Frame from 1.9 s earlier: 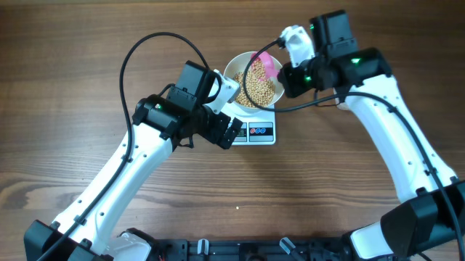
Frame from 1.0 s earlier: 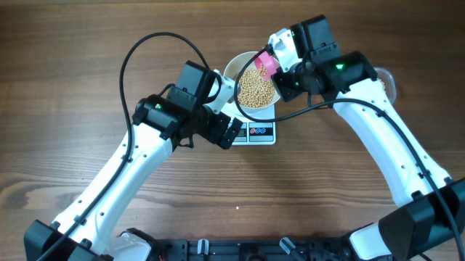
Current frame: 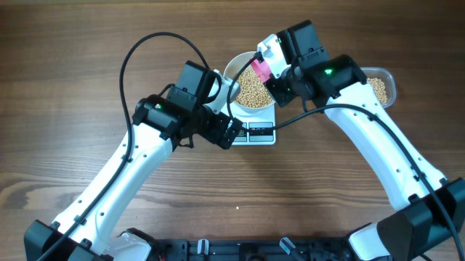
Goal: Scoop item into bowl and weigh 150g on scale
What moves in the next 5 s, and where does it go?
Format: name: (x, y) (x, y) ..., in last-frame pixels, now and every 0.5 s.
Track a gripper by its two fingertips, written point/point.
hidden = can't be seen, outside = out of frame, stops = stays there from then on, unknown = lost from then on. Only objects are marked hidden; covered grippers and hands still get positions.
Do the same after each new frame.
pink plastic scoop: (264, 71) (264, 71) hidden hidden hidden hidden hidden (352, 91) (354, 89) (356, 88) (360, 88)
robot's right gripper: (276, 81)/(276, 81) (276, 81)/(276, 81) (283, 71)/(283, 71) (370, 78)/(371, 78) (364, 94)/(364, 94) (360, 93)/(361, 93) (353, 91)/(353, 91) (344, 93)/(345, 93) (353, 93)/(354, 93) (363, 93)/(363, 93) (374, 94)/(374, 94)

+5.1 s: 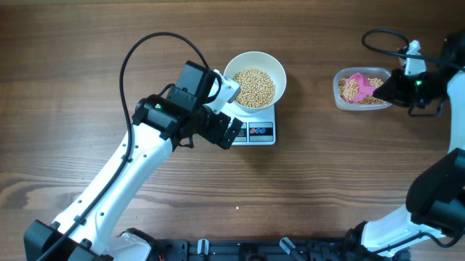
pink plastic scoop: (360, 88) (361, 88) (353, 66) (291, 44) (266, 55) (272, 60) (275, 65) (270, 69) stops
robot's right gripper: (376, 95)/(376, 95) (380, 99)/(381, 99) (373, 81)/(373, 81) (313, 57)/(313, 57) (288, 65)/(288, 65) (289, 66)/(289, 66) (289, 76)/(290, 76) (283, 79)/(283, 79) stops

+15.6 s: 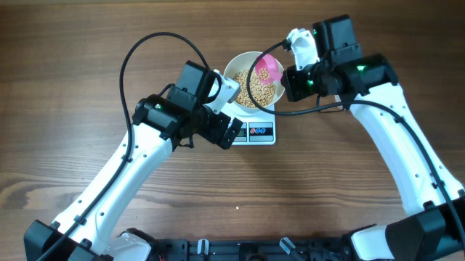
pink plastic scoop: (272, 70) (270, 71) (269, 73) (267, 74) (266, 75) (264, 77) (264, 77) (267, 77) (276, 73) (296, 65) (316, 57)
robot's right gripper: (284, 81)/(285, 81) (286, 85)/(286, 84) (281, 85)/(281, 84) (280, 86)/(280, 86) (280, 86)/(280, 86) (279, 86)/(280, 86) (282, 87)/(282, 87) (281, 87)/(281, 87) (281, 87)/(281, 87) (312, 77)/(312, 77) (351, 66)/(351, 67)

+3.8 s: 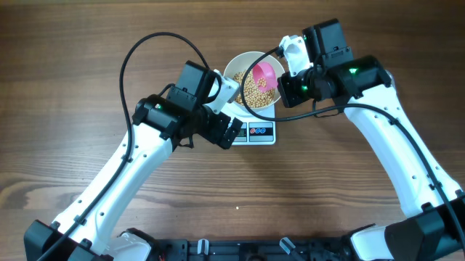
pink plastic scoop: (268, 77) (288, 68) (308, 60) (328, 51) (326, 51) (326, 56) (339, 65) (365, 70) (386, 75) hidden (359, 58)
robot's right gripper: (281, 87)/(281, 87) (285, 85)/(285, 85) (349, 67)/(350, 67) (347, 66)/(347, 66) (344, 66)/(344, 66) (344, 66)/(344, 66) (362, 81)/(362, 81) (393, 89)/(393, 89) (385, 88)/(386, 88) (390, 96)/(390, 96) (380, 91)/(380, 91)

